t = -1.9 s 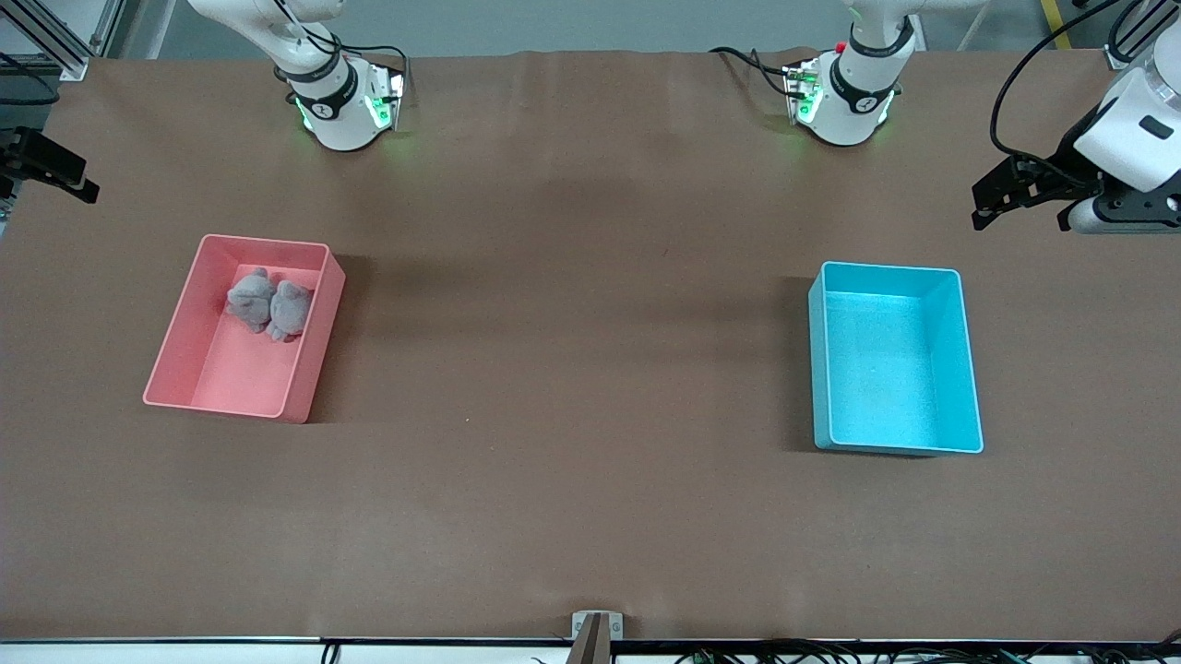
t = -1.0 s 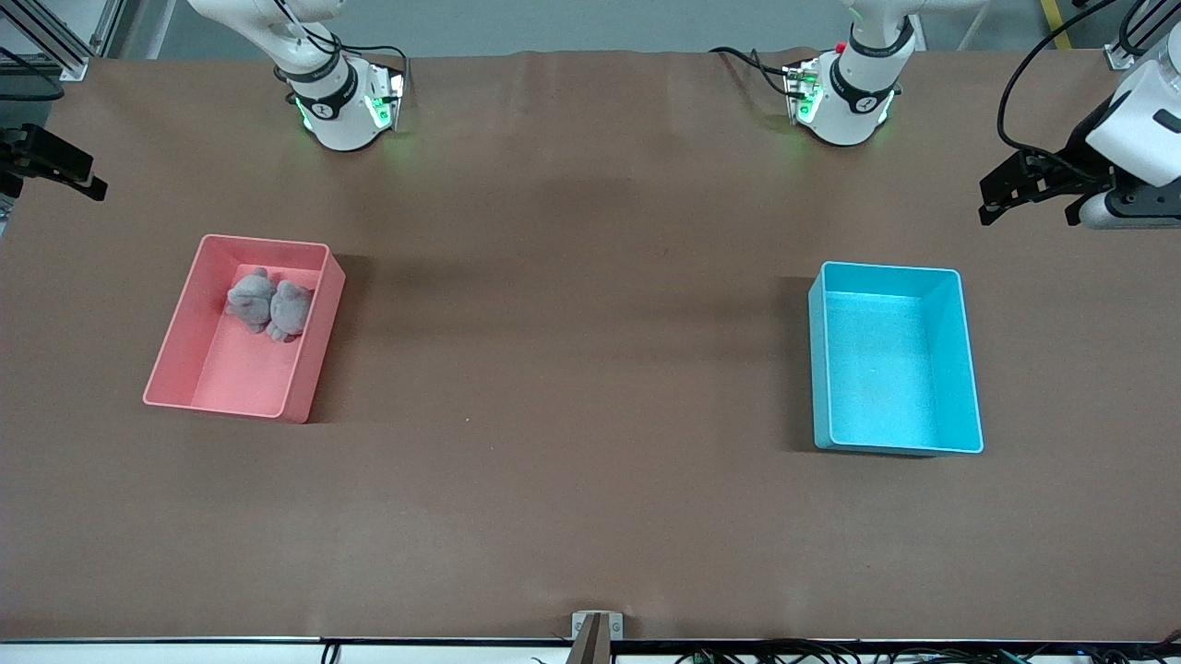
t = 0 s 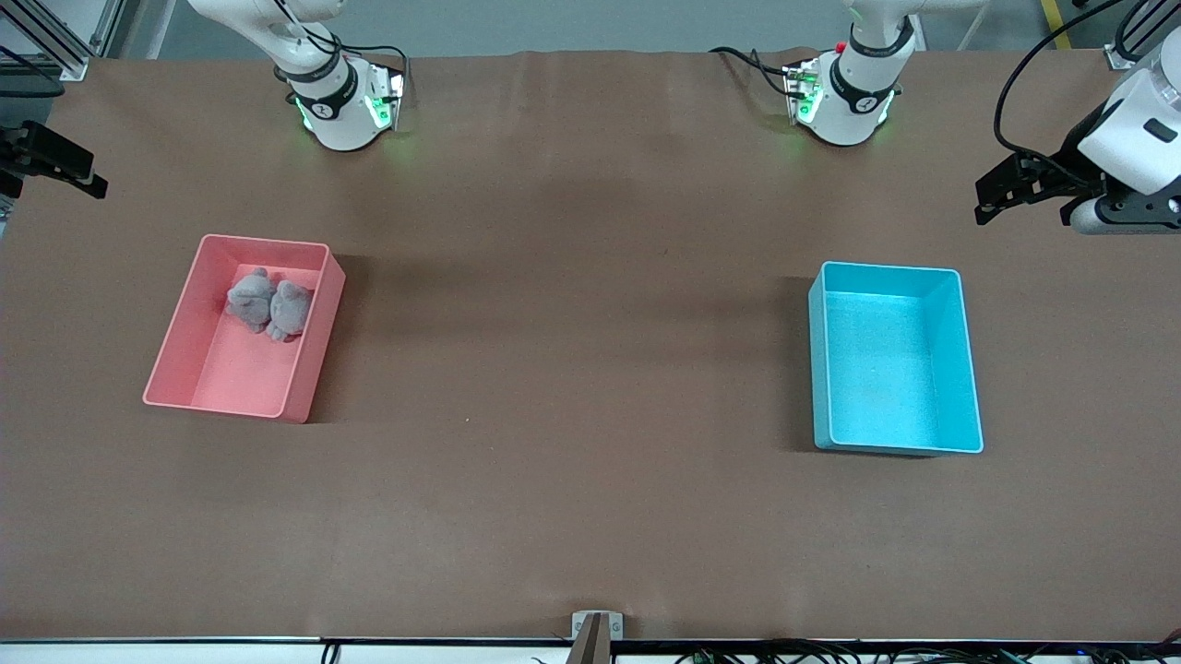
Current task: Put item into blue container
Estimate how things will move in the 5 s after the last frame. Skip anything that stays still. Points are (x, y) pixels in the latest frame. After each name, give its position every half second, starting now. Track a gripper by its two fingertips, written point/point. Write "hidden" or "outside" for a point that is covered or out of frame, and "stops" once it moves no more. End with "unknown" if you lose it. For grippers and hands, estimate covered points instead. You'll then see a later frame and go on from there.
gray plush toy: (251, 299) (251, 299) (251, 299) (251, 299) (251, 299) (251, 299) (251, 299) (251, 301) (253, 301) (229, 283) (328, 278)
robot's left gripper: (981, 218)/(1060, 218) (979, 223)/(1057, 223) (979, 223)/(1058, 223) (980, 223)/(1058, 224) (981, 225)/(1059, 225) (983, 225)/(1061, 225) (991, 225)/(1070, 226) (992, 225)/(1071, 226) (999, 231)/(1078, 232) (1005, 241)/(1084, 241) (998, 242)/(1076, 242)
robot's right gripper: (24, 191)/(102, 191) (20, 195)/(100, 192) (18, 195)/(98, 192) (44, 232)/(118, 229) (104, 295)/(166, 300) (169, 285)/(218, 294) (211, 294)/(256, 303) (235, 296)/(274, 304) (250, 299)/(266, 303) (227, 285)/(239, 289) (309, 277)/(322, 285)

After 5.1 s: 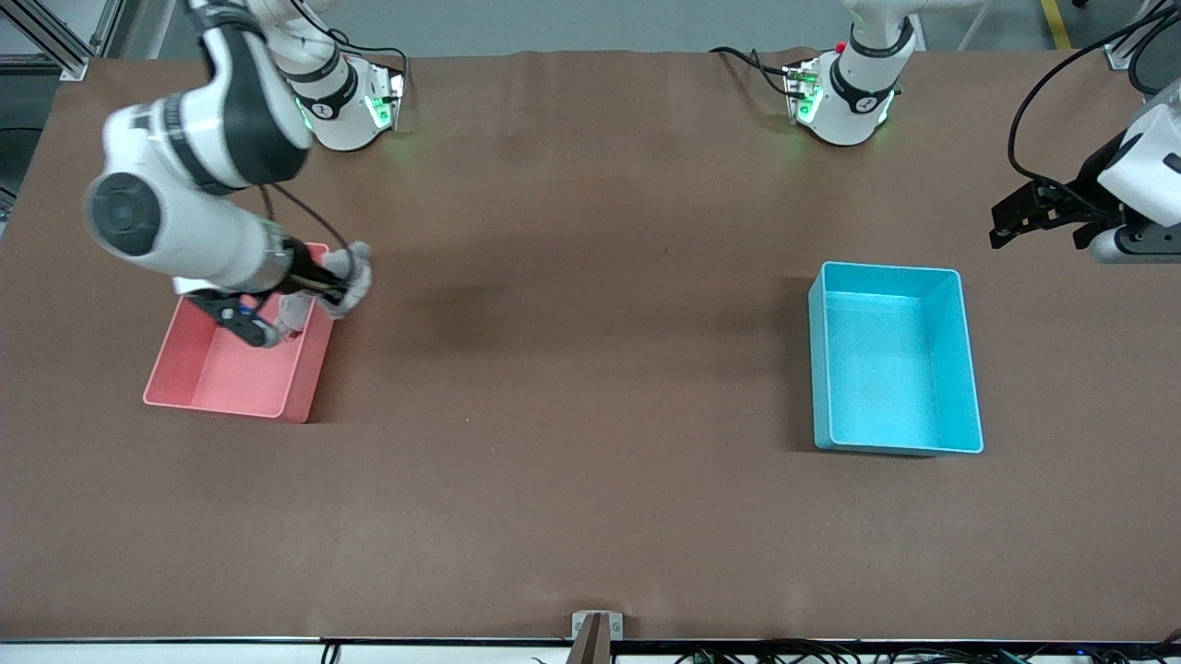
gray plush toy: (345, 278) (483, 320) (574, 349) (581, 350) (579, 349) (579, 350) (578, 350) (578, 350) (578, 359) (672, 363) (792, 364)
robot's left gripper: (996, 242)/(1073, 242) (946, 270)/(1013, 271) (847, 301)/(906, 295) (742, 330)/(793, 314) (663, 346)/(704, 318) (583, 357)/(614, 321) (565, 359)/(588, 320) (565, 368)/(585, 330) (567, 368)/(580, 347) (645, 394)/(655, 380) (812, 383)/(830, 372)
robot's right gripper: (333, 279)/(346, 287) (513, 318)/(522, 329) (568, 345)/(575, 355) (555, 339)/(580, 374) (428, 334)/(470, 370) (247, 315)/(296, 338) (215, 304)/(257, 319) (245, 292)/(283, 308) (269, 291)/(303, 310) (282, 298)/(301, 308) (265, 300)/(270, 303)

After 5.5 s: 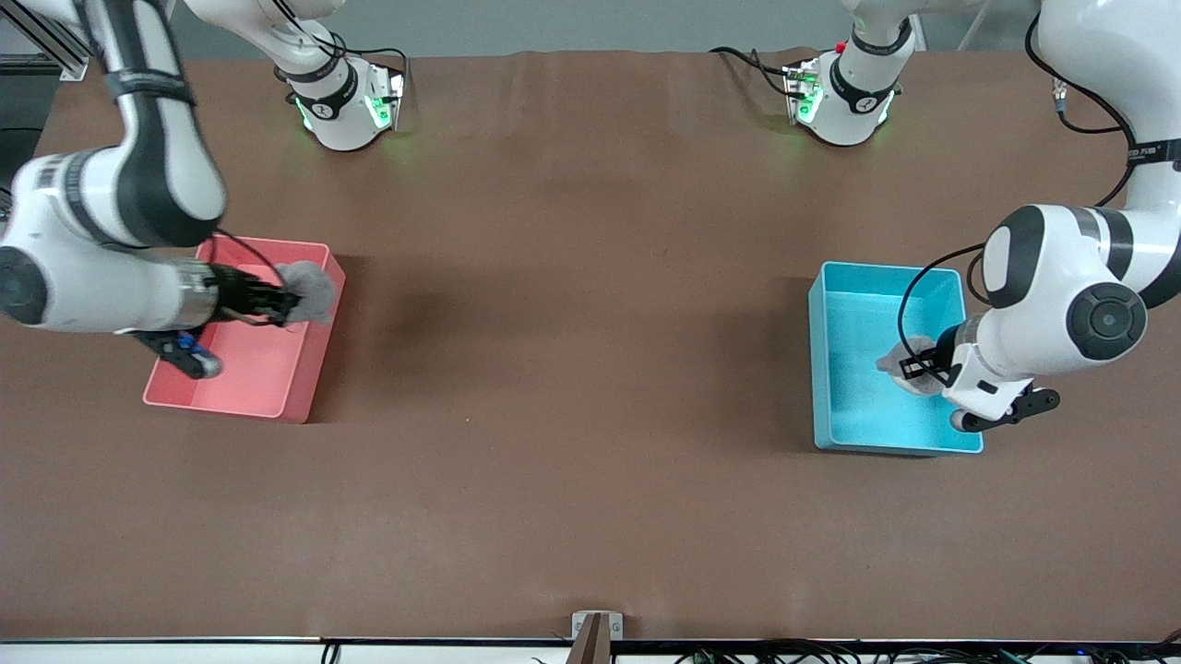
gray plush toy: (913, 365) (913, 389) (912, 412) stops
gray plush toy: (306, 291) (431, 317) (556, 342) (568, 354) (561, 347) (561, 347) (562, 353) (556, 359) (625, 393) (759, 372) (894, 351)
robot's left gripper: (911, 367)/(925, 363) (902, 373)/(940, 361) (866, 378)/(915, 354) (781, 368)/(825, 336) (669, 371)/(704, 335) (563, 352)/(598, 320) (543, 357)/(577, 331) (556, 362)/(570, 351) (628, 395)/(637, 388) (812, 380)/(824, 375) (934, 354)/(947, 350)
robot's right gripper: (294, 294)/(300, 298) (478, 313)/(483, 318) (558, 335)/(562, 340) (554, 344)/(567, 363) (460, 343)/(502, 377) (249, 350)/(307, 361) (90, 318)/(156, 325) (68, 320)/(138, 327) (90, 300)/(159, 304) (63, 260)/(136, 265) (40, 206)/(117, 211)

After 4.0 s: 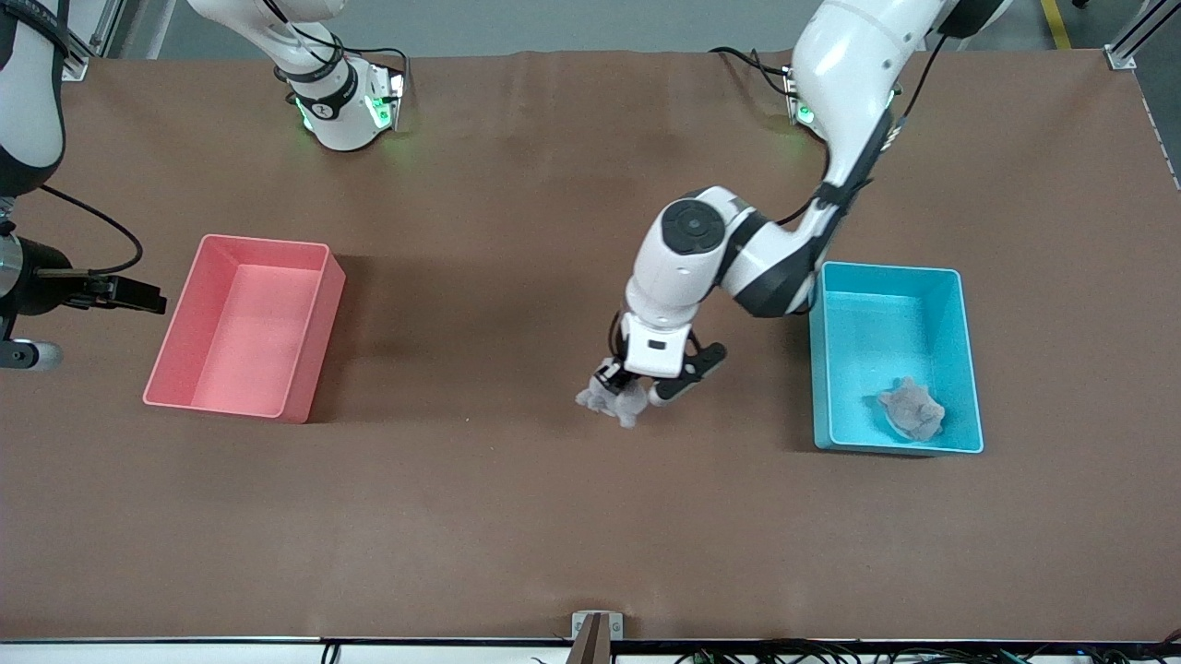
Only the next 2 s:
gray plush toy: (614, 395) (749, 373) (883, 352) (907, 347) (889, 327)
robot's left gripper: (618, 393)/(627, 386) (799, 382)/(811, 376) (932, 356)/(944, 353) (974, 367)/(1026, 350) (1016, 340)/(1090, 320)
robot's right gripper: (90, 301)/(160, 306) (67, 265)/(140, 269) (41, 208)/(118, 213) (30, 191)/(109, 196) (30, 185)/(108, 188)

